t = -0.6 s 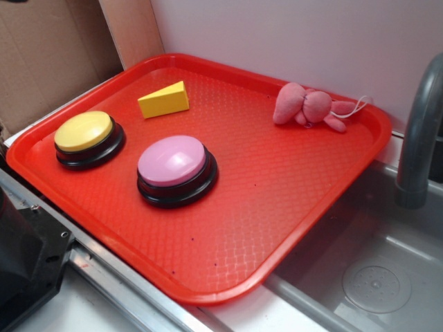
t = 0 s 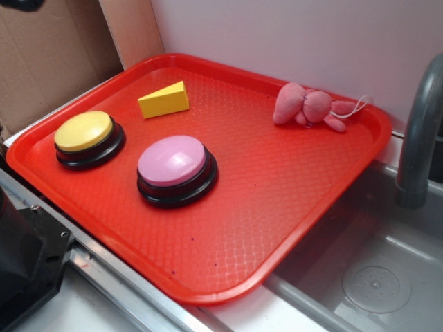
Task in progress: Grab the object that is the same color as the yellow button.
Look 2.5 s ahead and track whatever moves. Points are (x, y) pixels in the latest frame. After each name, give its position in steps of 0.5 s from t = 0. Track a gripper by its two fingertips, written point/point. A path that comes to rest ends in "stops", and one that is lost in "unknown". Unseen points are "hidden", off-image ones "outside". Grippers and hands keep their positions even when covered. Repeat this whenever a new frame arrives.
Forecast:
yellow wedge block: (165, 101) (165, 101) (165, 101) (165, 101) (164, 97) (161, 88)
robot's right gripper: (3, 1)/(38, 10) (56, 15)/(97, 23) (100, 47)/(138, 56) (142, 75)/(174, 90) (157, 97)/(183, 111) (155, 90)/(170, 96)

